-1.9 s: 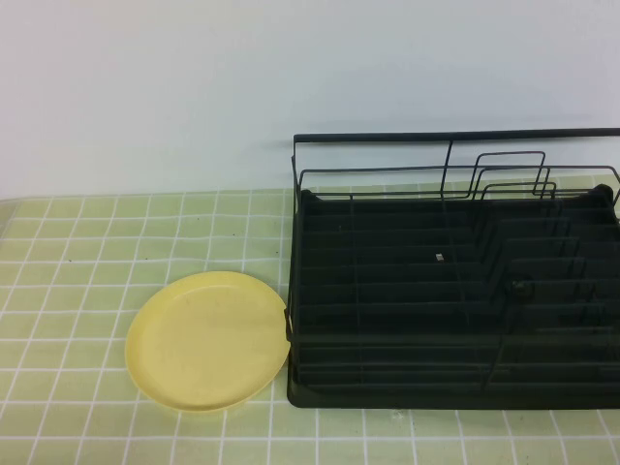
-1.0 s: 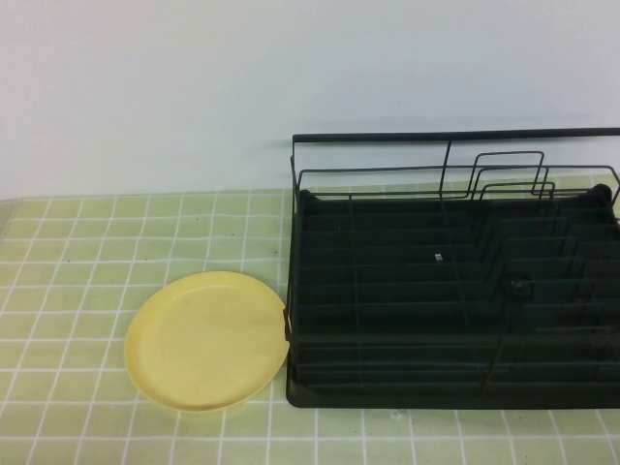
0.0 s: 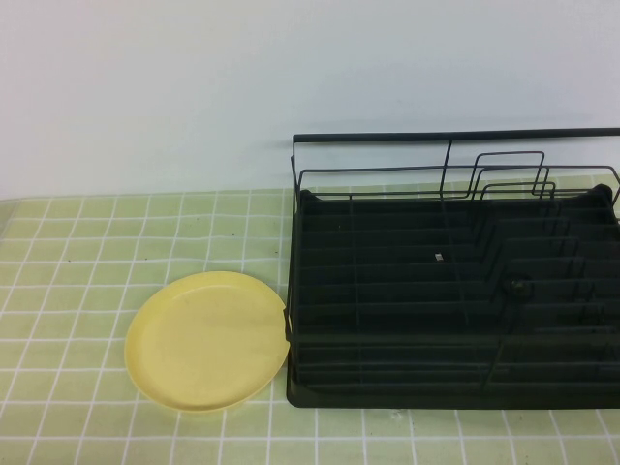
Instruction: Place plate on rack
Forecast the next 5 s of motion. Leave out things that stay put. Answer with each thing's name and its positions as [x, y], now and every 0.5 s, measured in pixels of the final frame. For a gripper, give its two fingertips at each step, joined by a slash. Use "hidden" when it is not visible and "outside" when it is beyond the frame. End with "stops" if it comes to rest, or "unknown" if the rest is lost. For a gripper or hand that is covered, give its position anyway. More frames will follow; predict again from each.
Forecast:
left gripper: outside outside outside outside outside [35, 318]/[28, 353] [95, 286]/[92, 319] [139, 292]/[136, 325] [169, 306]/[162, 339] [170, 306]/[154, 336] [169, 308]/[147, 337]

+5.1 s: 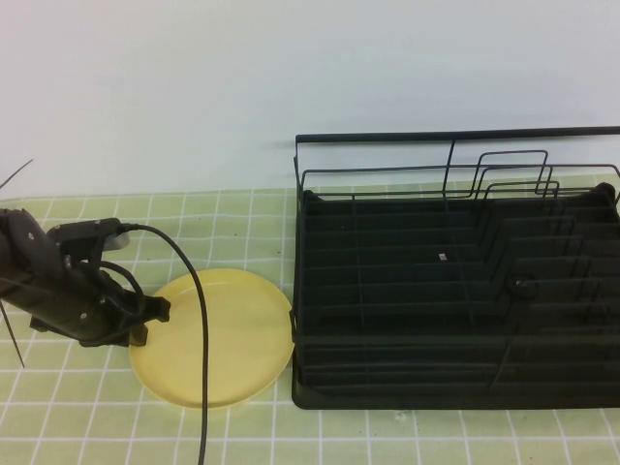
yellow plate: [212, 338] [209, 355] [143, 289] [169, 151] [463, 145] [612, 165] [618, 187] [618, 81] [614, 37] [582, 117] [559, 151]
left gripper: [169, 309]/[145, 337] [168, 318]/[142, 345] [89, 250]/[66, 275] [77, 141]/[64, 155] [325, 108]/[331, 157] [455, 102]/[474, 192] [529, 135]/[542, 249] [501, 111]/[471, 252] [198, 49]/[212, 192] [67, 251]/[19, 353] [19, 280]/[68, 402]
right gripper: outside outside outside outside outside outside outside outside outside [608, 88]/[612, 69] [569, 124]/[580, 102]

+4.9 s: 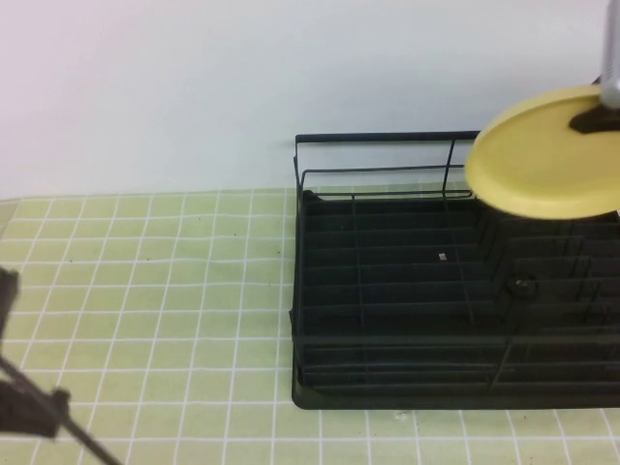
yellow plate: [560, 152] [555, 149] [551, 146] [546, 142] [543, 177] [539, 194] [534, 199] [529, 203] stops
left gripper: [15, 278]/[66, 399] [34, 287]/[77, 414] [52, 295]/[87, 429] [71, 304]/[98, 445] [81, 315]/[106, 457] [88, 322]/[112, 463] [94, 328]/[116, 463] [99, 334]/[119, 463] [100, 337]/[116, 463] [98, 336]/[113, 463] [85, 330]/[102, 456]
right gripper: [571, 124]/[581, 103] [564, 122]/[574, 101] [558, 120]/[567, 99] [551, 118]/[560, 97] [543, 153]/[552, 134] outside outside outside outside outside outside

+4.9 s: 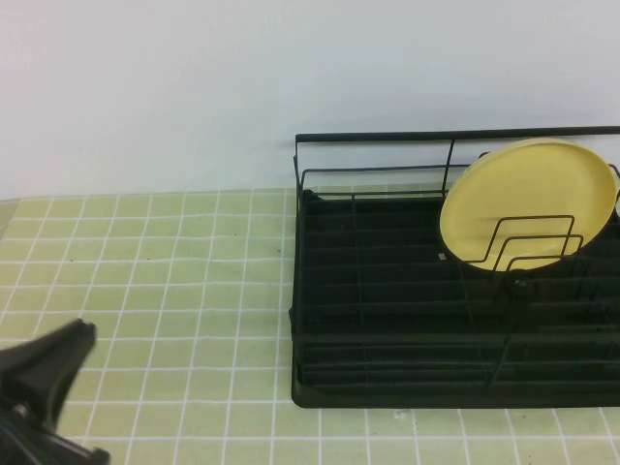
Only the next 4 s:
left gripper: [90, 328]/[107, 458] [63, 334]/[84, 450] [36, 340]/[61, 441] [10, 346]/[39, 432] [0, 367]/[8, 441] [0, 373]/[3, 446] outside outside outside

